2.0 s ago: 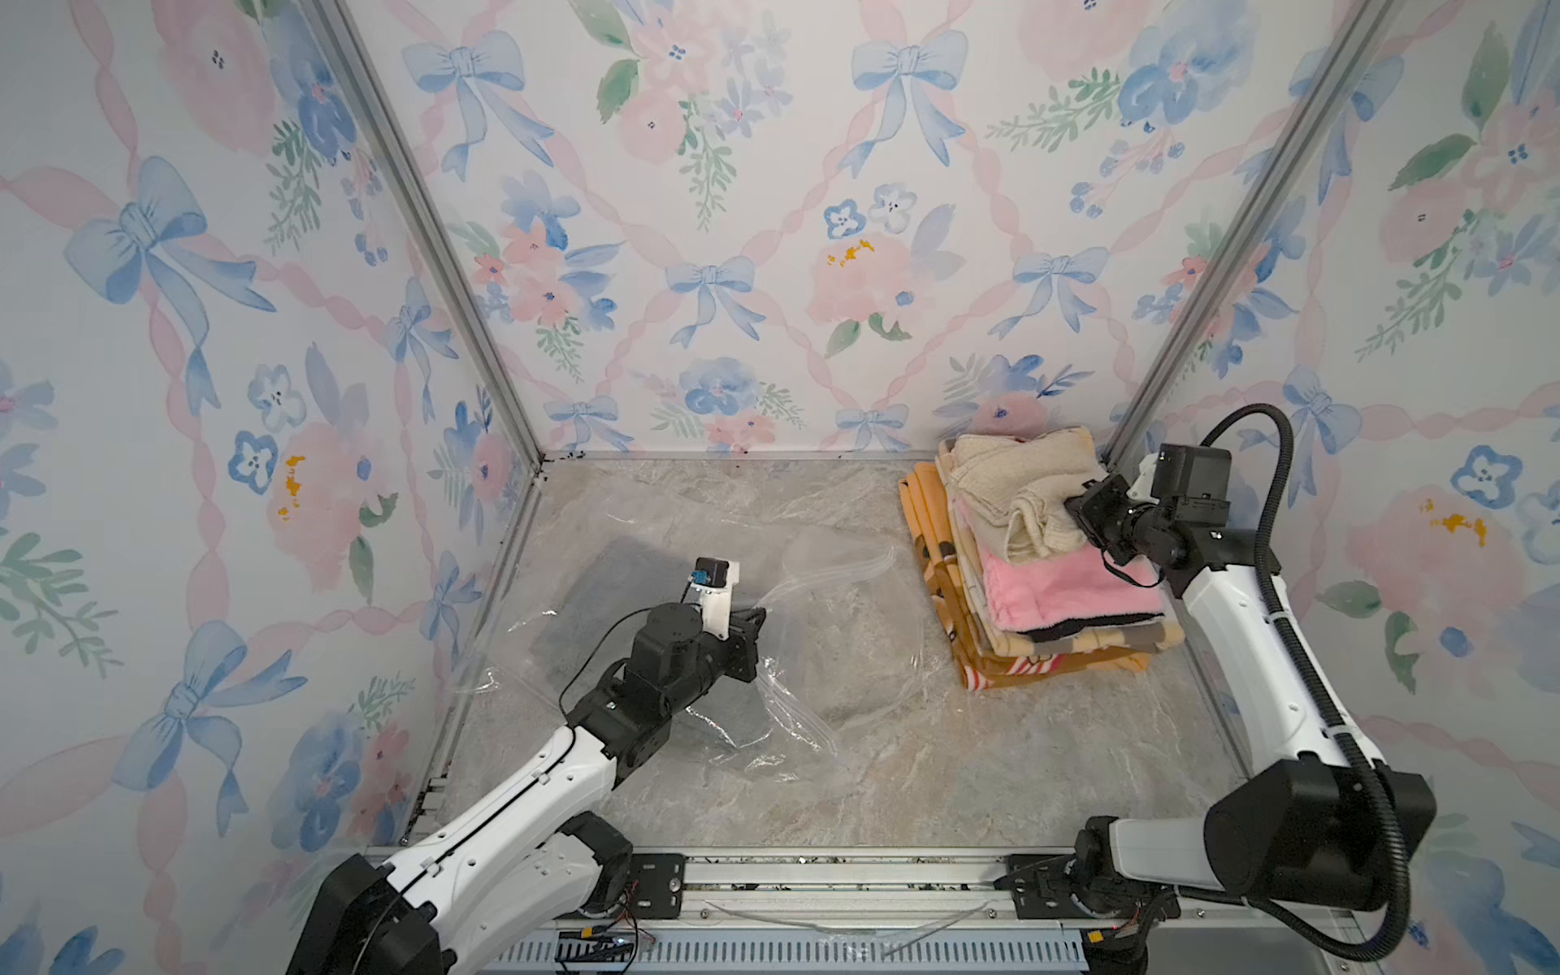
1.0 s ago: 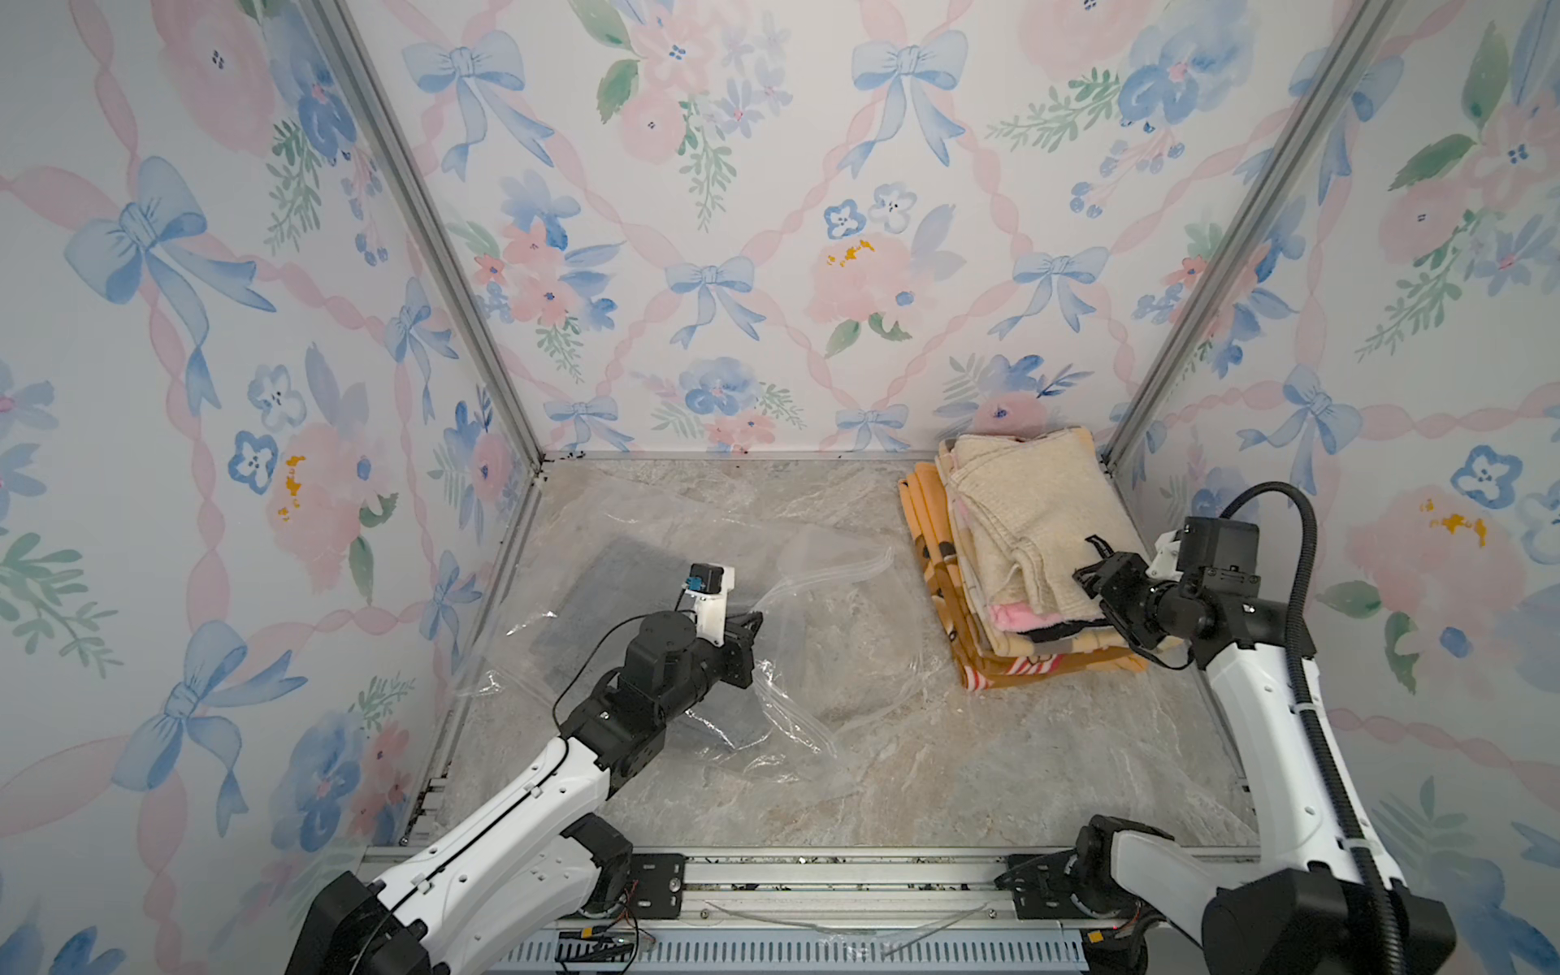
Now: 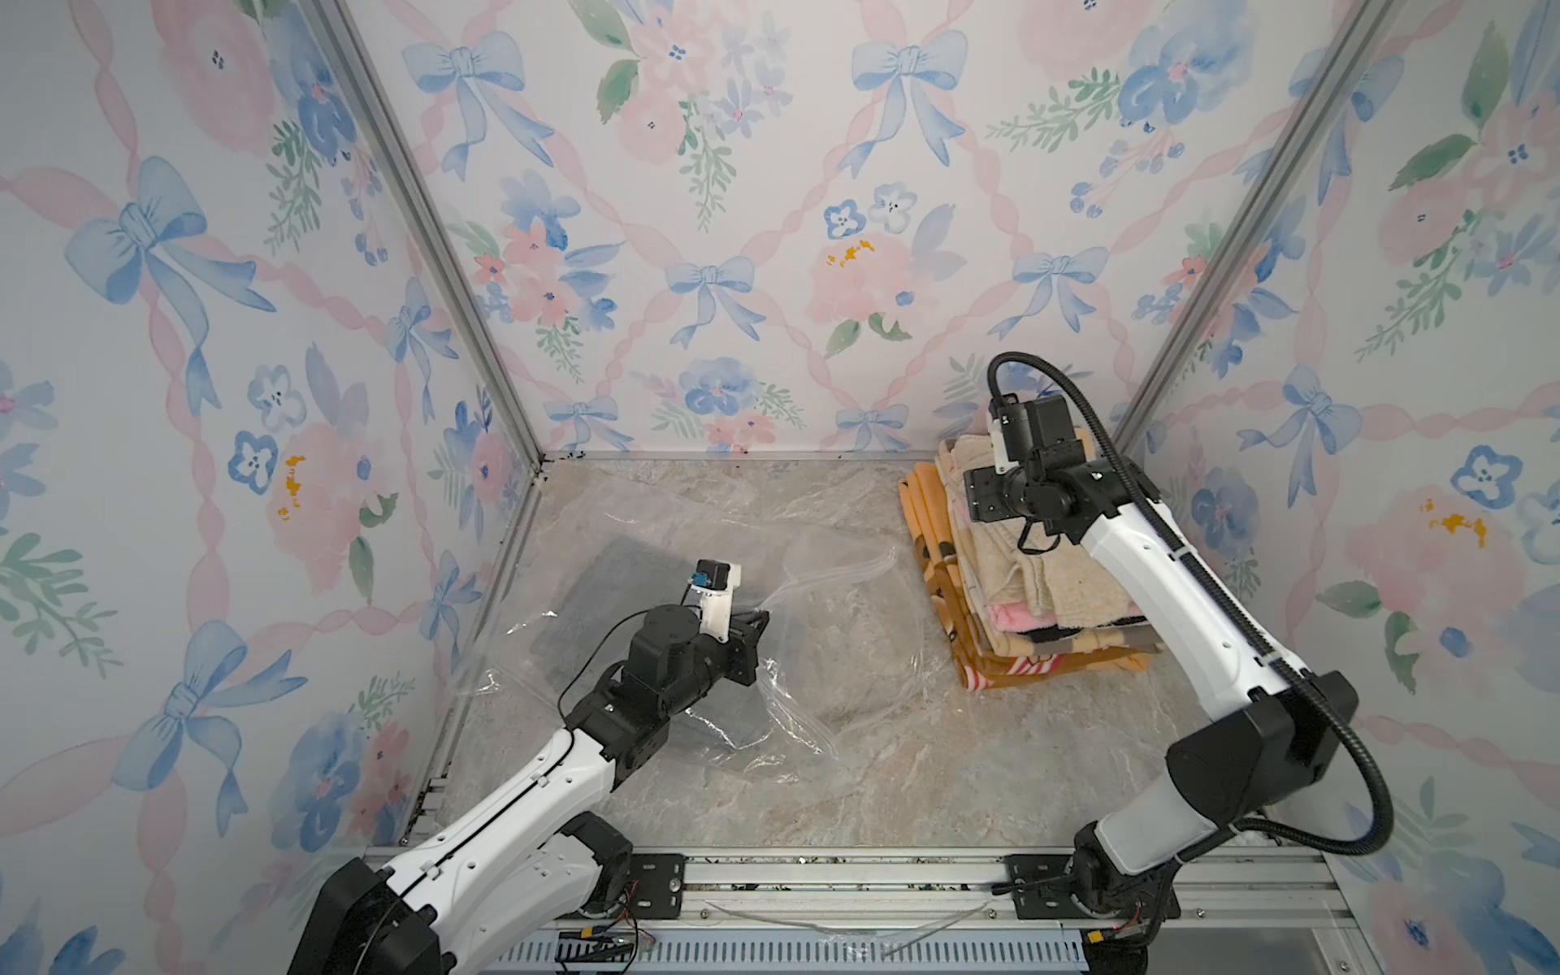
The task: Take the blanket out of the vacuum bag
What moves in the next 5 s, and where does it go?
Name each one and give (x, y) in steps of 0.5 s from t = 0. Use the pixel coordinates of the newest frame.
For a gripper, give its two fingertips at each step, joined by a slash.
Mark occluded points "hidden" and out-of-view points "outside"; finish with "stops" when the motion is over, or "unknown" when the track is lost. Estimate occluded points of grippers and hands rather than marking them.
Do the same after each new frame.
robot's right gripper: (971, 490)/(1023, 480) (934, 489)/(971, 469) (945, 488)/(978, 470) (950, 490)/(970, 478) (959, 485)/(961, 484) (974, 471)/(976, 470) (992, 452)/(994, 452) (977, 422)/(979, 421) (970, 429)/(972, 429) (964, 439)/(965, 439) (955, 426)/(982, 427)

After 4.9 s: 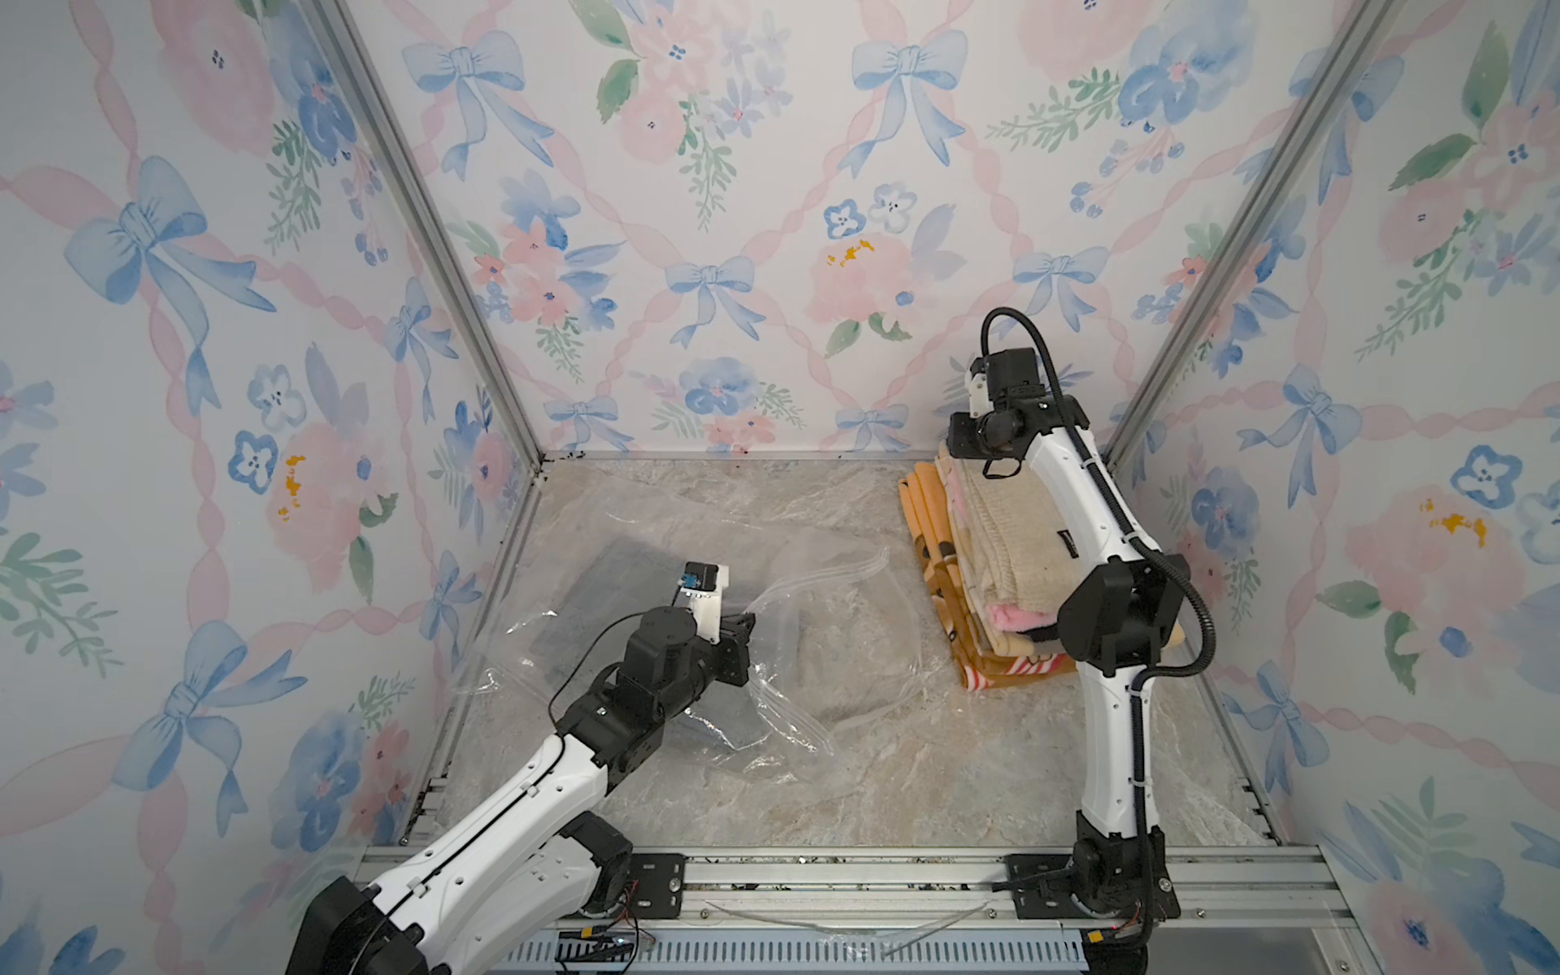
robot's right gripper: (950, 439)/(969, 440) (1018, 489)/(1040, 493) (1012, 568)/(1031, 573) (1069, 539)/(1090, 547) (1074, 557)/(1094, 568) (1029, 552)/(1068, 560) (1029, 600)/(1062, 604) (1018, 604)/(1028, 605) (972, 492)/(1008, 489) (948, 466)/(976, 460) (959, 459)/(972, 456)

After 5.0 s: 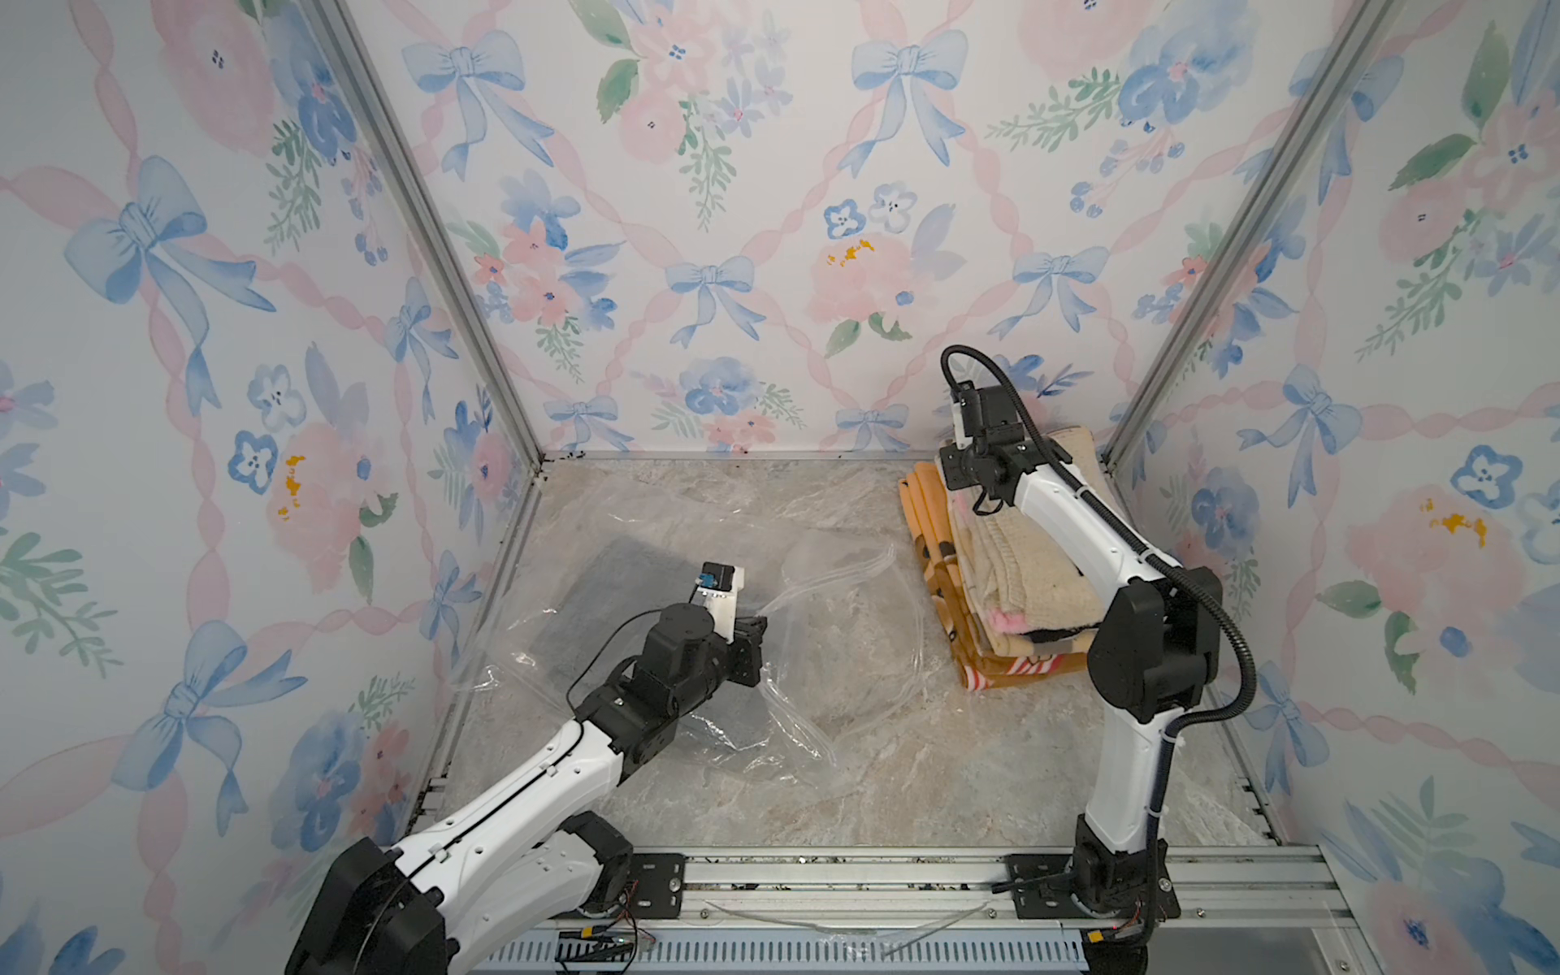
robot's left gripper: (764, 623)/(766, 623) (764, 622)/(766, 623) (764, 622)/(766, 623) (764, 622)/(765, 622) (762, 623)/(763, 623) (766, 624)/(768, 625) (788, 615)/(789, 615) (815, 584)/(816, 585) (814, 611)/(815, 612) (825, 605)/(826, 606) (844, 610)/(845, 611)
robot's right gripper: (959, 459)/(973, 456) (965, 453)/(966, 453) (969, 414)/(970, 414) (948, 446)/(950, 445) (938, 450)/(954, 448) (1006, 490)/(1042, 496) (1074, 542)/(1104, 561) (1017, 556)/(1055, 570) (894, 608)/(928, 626) (818, 649)/(850, 671) (768, 648)/(798, 671)

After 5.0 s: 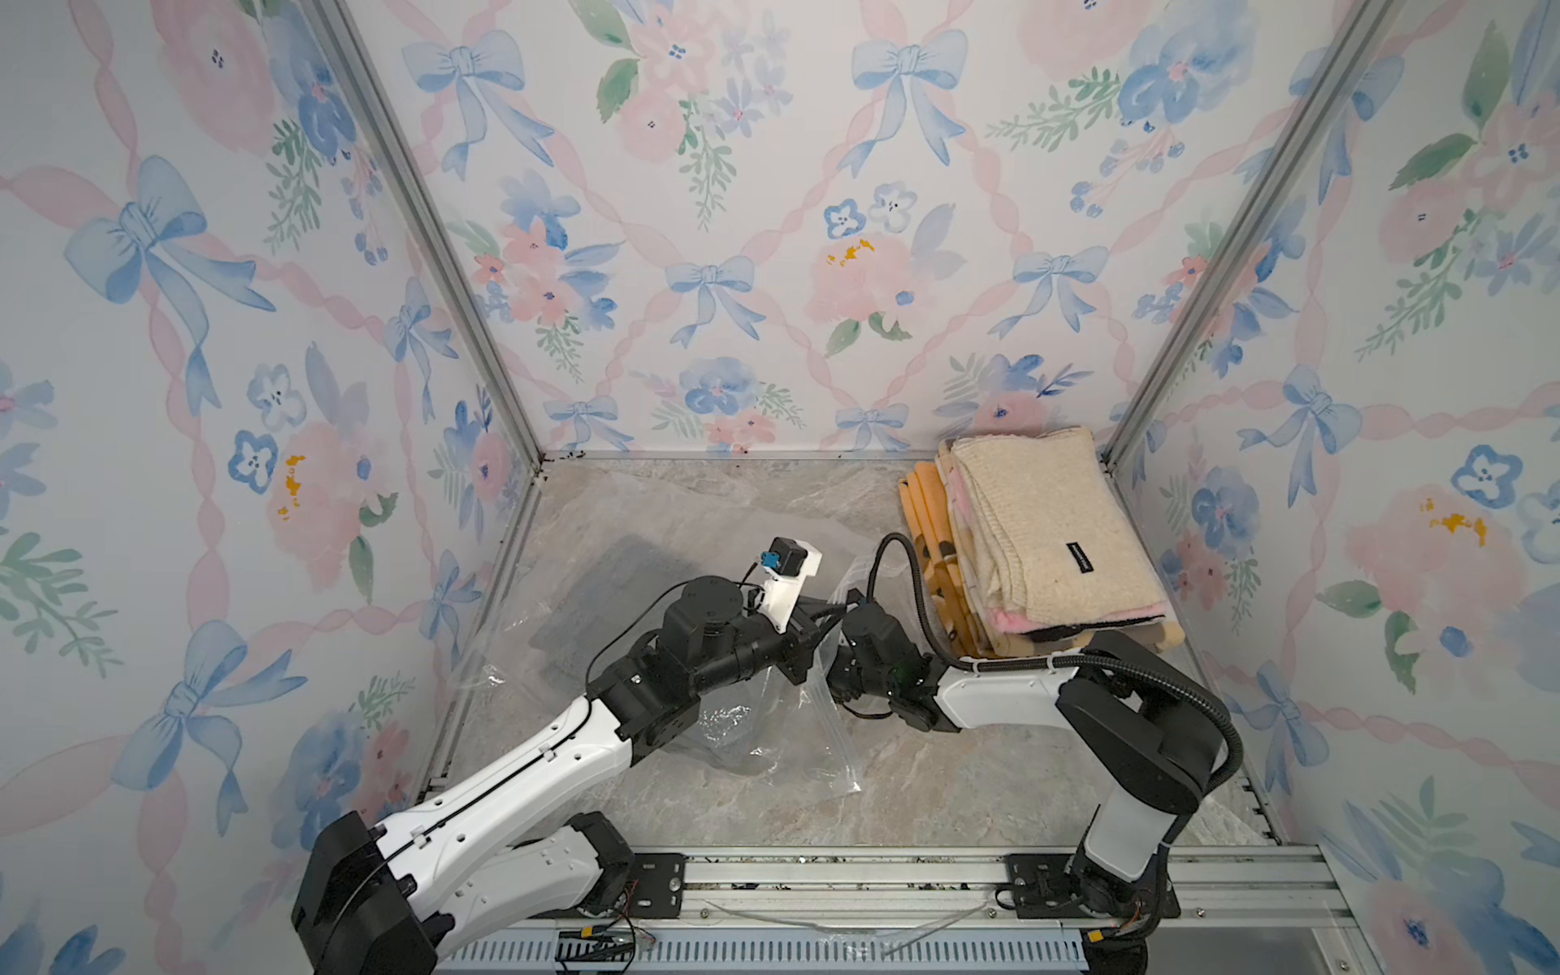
grey blanket: (668, 646) (668, 646) (668, 646) (675, 647) (690, 648) (717, 641) (741, 619) (743, 619) (773, 604) (798, 605) (821, 622)
robot's left gripper: (844, 610)/(845, 611) (847, 610)/(847, 611) (846, 609)/(847, 610) (817, 594)/(819, 595) (791, 581)/(792, 582) (768, 586)/(769, 586) (770, 589)/(771, 589) (776, 549)/(778, 549) (781, 569)/(782, 569) (766, 585)/(767, 585) (776, 594)/(777, 594)
robot's right gripper: (768, 648)/(798, 671) (761, 653)/(791, 676) (755, 643)/(771, 654) (766, 631)/(768, 631) (779, 624)/(780, 625) (790, 585)/(792, 585) (793, 541)/(795, 542) (797, 584)/(799, 584) (823, 525)/(824, 526) (845, 539)/(846, 539) (866, 575)/(883, 581)

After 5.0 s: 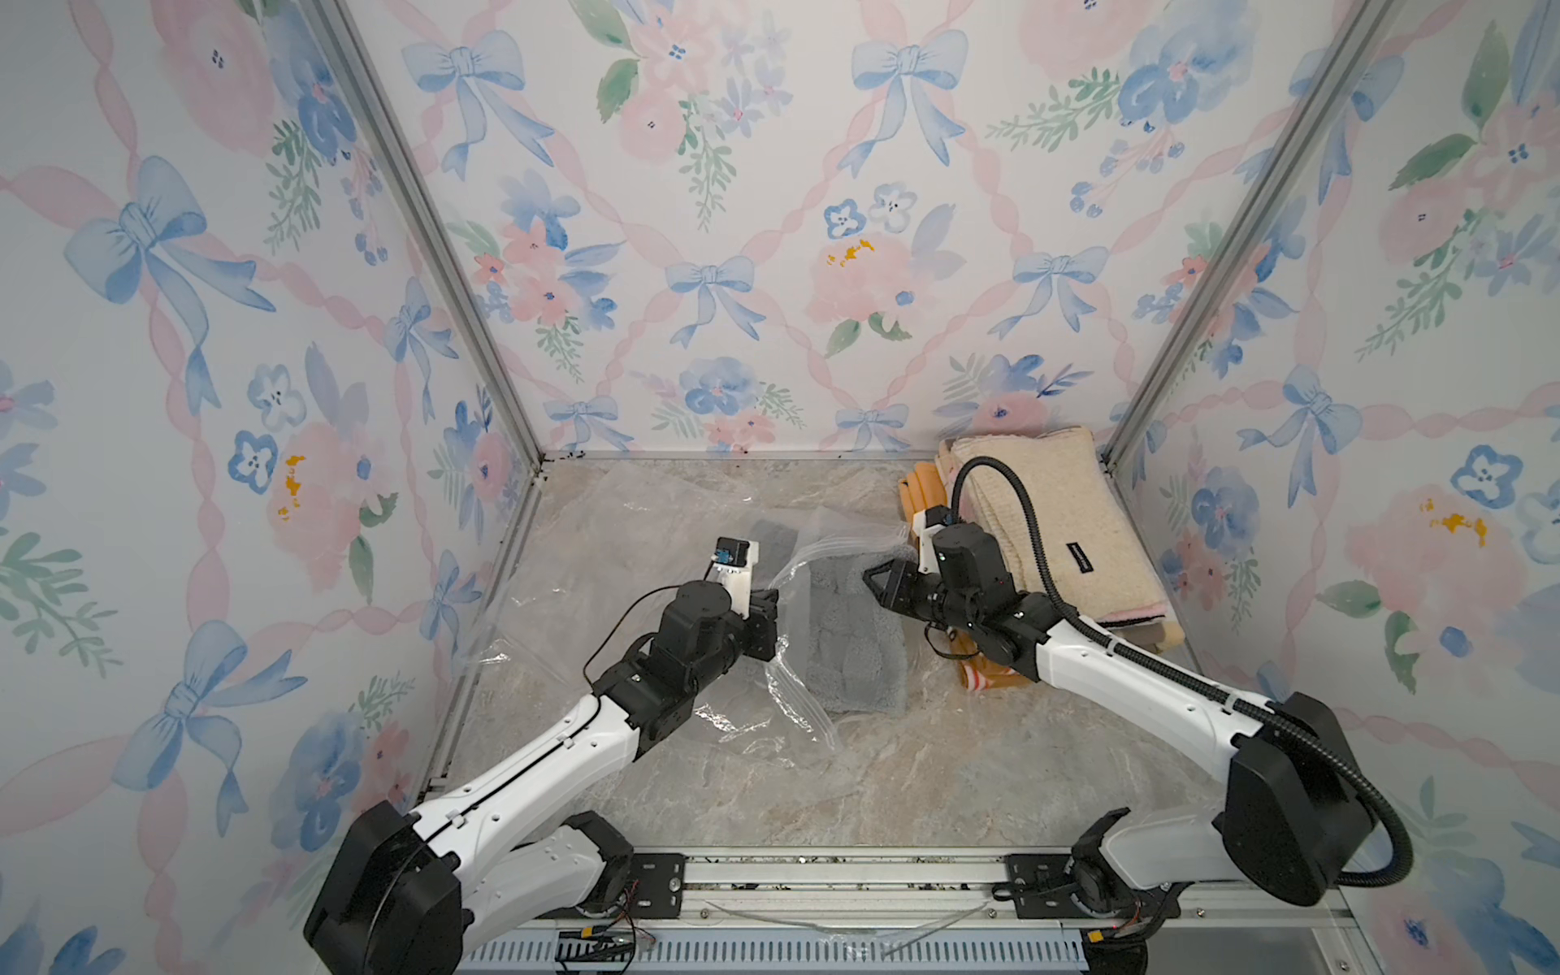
grey blanket: (821, 622) (824, 624) (824, 624) (824, 624) (824, 624) (824, 625) (822, 624) (823, 616) (840, 609) (870, 590) (901, 544)
robot's right gripper: (866, 575)/(883, 581) (869, 606)/(900, 617) (888, 635)/(921, 650) (868, 666)/(899, 689) (862, 667)/(892, 692) (849, 654)/(877, 677) (841, 652)/(859, 666) (842, 622)/(843, 623) (846, 597)/(848, 597) (863, 561)/(864, 562) (912, 488)/(912, 489)

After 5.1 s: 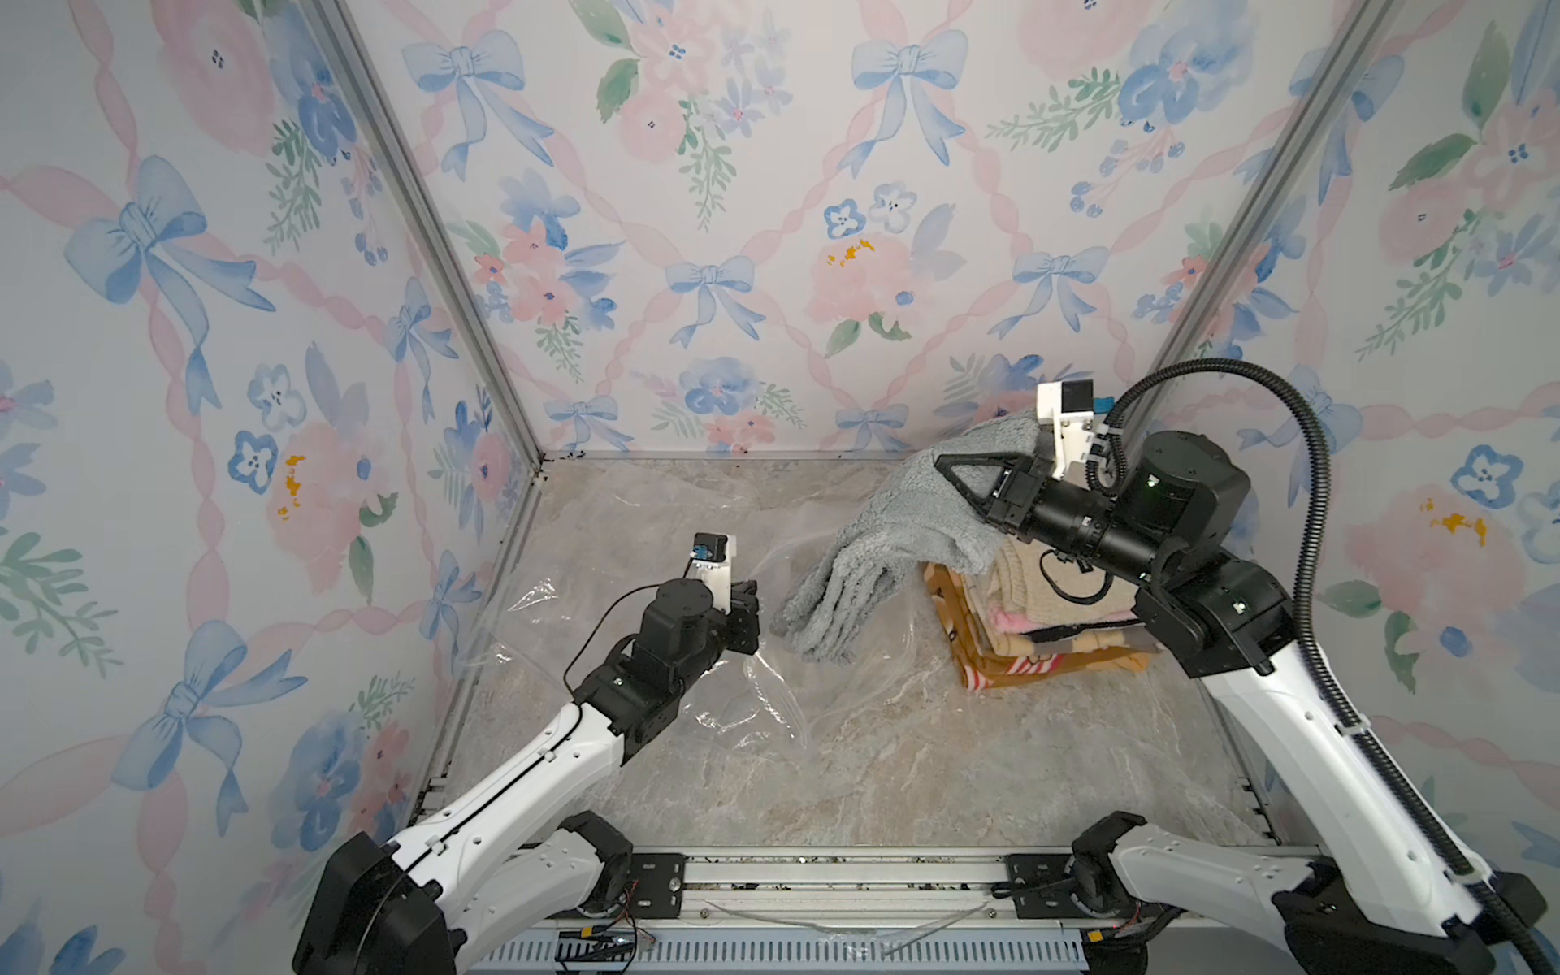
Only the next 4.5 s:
grey blanket: (909, 526) (958, 463) (1012, 368) (1015, 345) (1015, 334) (1022, 332) (1029, 340) (1031, 369) (1027, 411) (1024, 457)
robot's right gripper: (942, 461)/(943, 462) (1001, 379)/(1002, 380) (1054, 293)/(1055, 295) (1051, 255)/(1052, 257) (1057, 244)/(1059, 246) (1059, 247)/(1060, 249) (1054, 279)/(1055, 281) (1079, 305)/(1080, 307) (1091, 362)/(1093, 364) (1077, 465)/(1079, 467)

